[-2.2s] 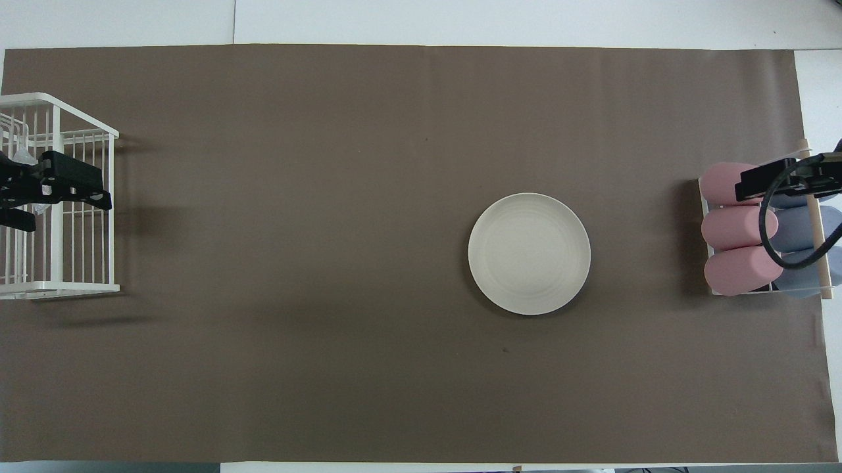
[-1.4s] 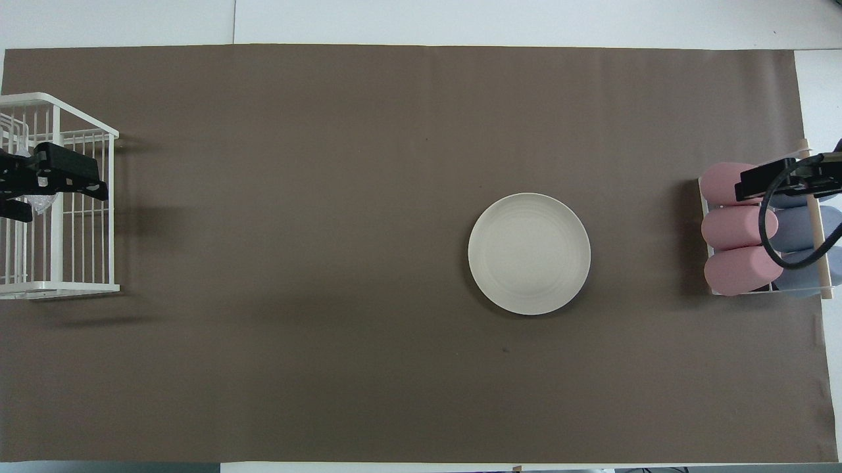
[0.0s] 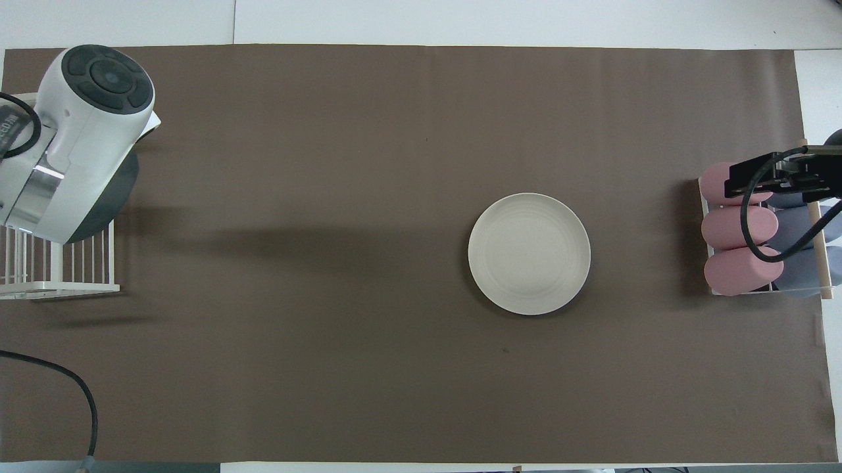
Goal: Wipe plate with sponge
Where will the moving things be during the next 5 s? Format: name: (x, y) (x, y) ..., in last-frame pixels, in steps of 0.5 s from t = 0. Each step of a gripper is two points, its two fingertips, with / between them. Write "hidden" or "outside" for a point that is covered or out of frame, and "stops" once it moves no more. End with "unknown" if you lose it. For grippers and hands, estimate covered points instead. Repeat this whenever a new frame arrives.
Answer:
silver mesh sponge: hidden hidden hidden hidden hidden hidden (144, 205) (258, 217) (356, 247) (392, 268) (401, 277)
robot's left gripper: (88, 183)/(10, 173) (85, 182)/(17, 164) (70, 181)/(8, 164) (48, 179)/(21, 172) (29, 169)/(24, 168) (56, 185)/(51, 185) (126, 190)/(123, 192) (235, 202)/(234, 204) (335, 237)/(335, 239) (399, 263)/(399, 264) (396, 263)/(396, 264)
robot's right gripper: (803, 192)/(729, 189) (785, 195)/(712, 188) (759, 204)/(687, 185) (737, 216)/(671, 179) (661, 239)/(611, 183) (601, 247)/(571, 180) (559, 249)/(534, 181) (516, 274)/(489, 212) (490, 262)/(471, 199) (443, 305)/(418, 244) (427, 297)/(404, 237)

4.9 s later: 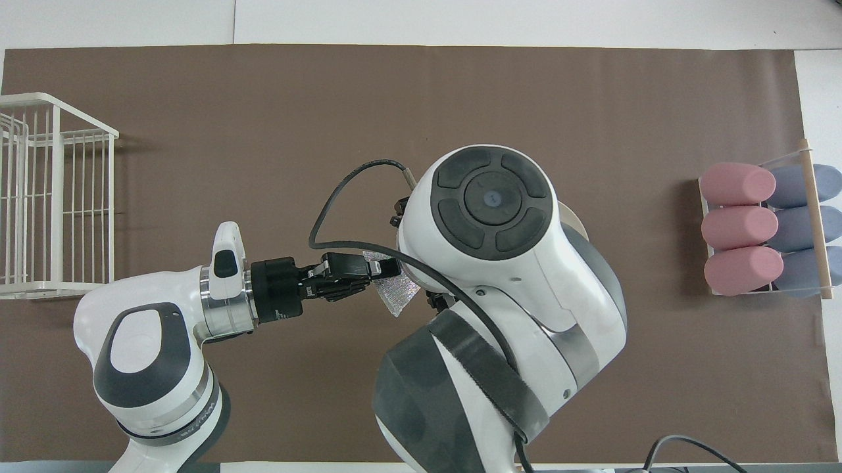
silver mesh sponge: (401, 277) (399, 277) (401, 281) (406, 279) (411, 278) (434, 275) (462, 272) (482, 269) (497, 264) (526, 255) (526, 256)
robot's left gripper: (396, 263)/(396, 264) (396, 263)/(396, 264) (397, 265)/(397, 266) (403, 269)/(402, 270) (398, 260)/(395, 270) (374, 241)/(371, 268) (356, 240)/(347, 270) (325, 245)/(309, 274) (254, 259)/(226, 281) (179, 259)/(126, 270) (101, 253)/(28, 258)
robot's right gripper: (435, 296)/(411, 235) (425, 305)/(401, 247) (431, 295)/(413, 253) (428, 273)/(424, 263) (431, 267)/(428, 261) (484, 254)/(479, 250) (491, 253)/(488, 249) (490, 256)/(487, 251) (503, 253)/(500, 248) (543, 238)/(540, 235) (536, 241)/(533, 238)

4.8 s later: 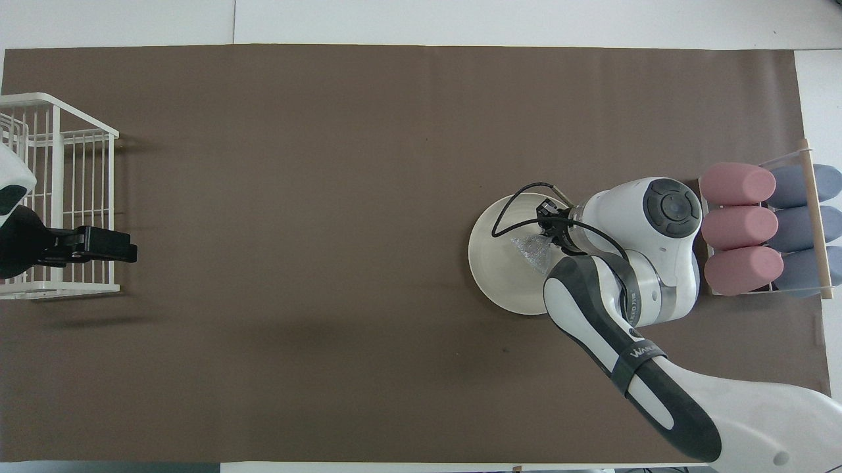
silver mesh sponge: (539, 251) (508, 263) (511, 263) (539, 253) (490, 267) (456, 257) (422, 247) (399, 241) (394, 241) (390, 241) (387, 242)
robot's left gripper: (131, 253)/(65, 259) (82, 239)/(4, 244) (90, 232)/(14, 238) (87, 233)/(11, 239) (61, 240)/outside (29, 262)/outside (28, 266)/outside (26, 292)/outside (74, 318)/(5, 326) (213, 284)/(180, 301) (327, 252)/(311, 268)
robot's right gripper: (548, 237)/(544, 234) (500, 258)/(497, 254) (527, 245)/(523, 241) (554, 237)/(550, 233) (498, 263)/(495, 259) (502, 255)/(499, 250) (450, 227)/(448, 220) (412, 229)/(411, 222) (402, 240)/(402, 233) stops

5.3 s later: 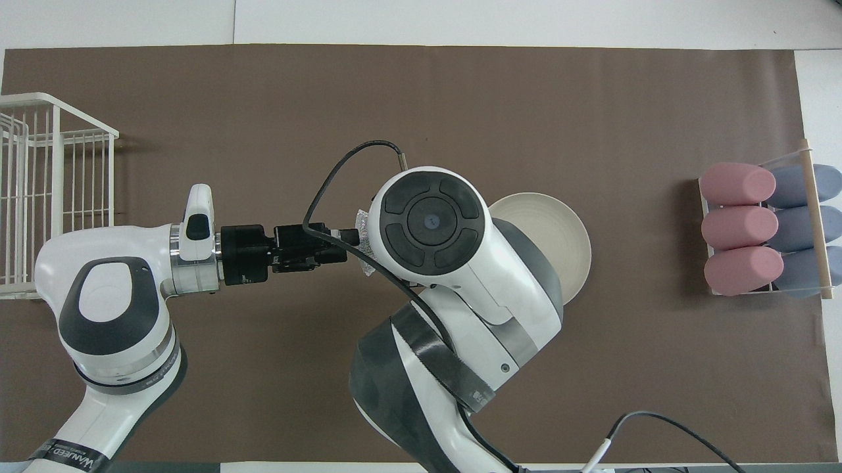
silver mesh sponge: (387, 242) (387, 242) (387, 243) (387, 244) (385, 245) (339, 232) (267, 231) (157, 236) (92, 230) hidden hidden
robot's left gripper: (355, 235)/(344, 251) (377, 234)/(366, 249) (382, 240)/(380, 243) (382, 242)/(381, 243) (376, 242)/(375, 243) (327, 230)/(326, 231) (256, 230)/(253, 231) (140, 234)/(136, 234) (44, 213)/(38, 212) outside outside
robot's right gripper: (406, 241)/(406, 234) (407, 240)/(406, 233) (408, 240)/(407, 233) (409, 245)/(406, 227) (422, 255)/(409, 197) (520, 209)/(479, 165) (645, 175)/(586, 152) (749, 184)/(683, 174) (756, 196)/(685, 195) (794, 193)/(724, 201) (793, 187)/(723, 199)

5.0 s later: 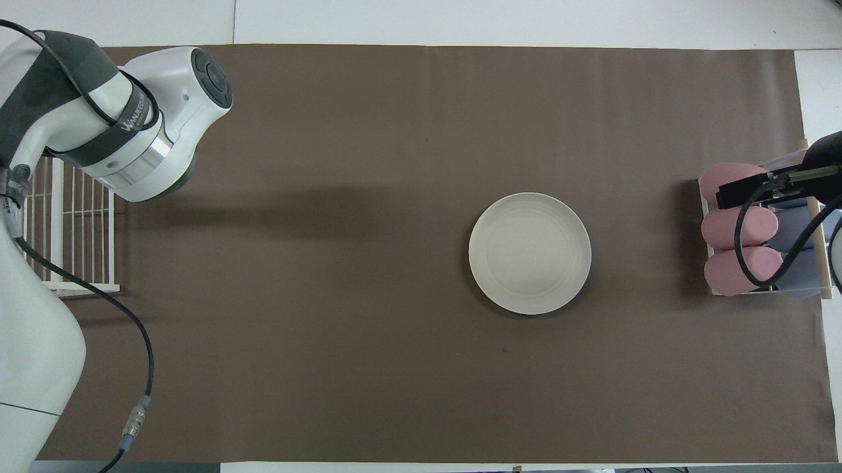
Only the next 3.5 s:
silver mesh sponge: hidden hidden hidden (41, 175) (39, 175) hidden (26, 158) (26, 158)
robot's left gripper: outside (20, 159)/(15, 158) (36, 169)/(32, 168) (61, 174)/(20, 164) (89, 178)/(23, 165) (100, 168)/(22, 173) (82, 179)/(4, 202) (95, 210)/(19, 236)
robot's right gripper: (792, 187)/(722, 199) (809, 185)/(738, 196) (811, 191)/(740, 201) (811, 213)/(741, 223) stops

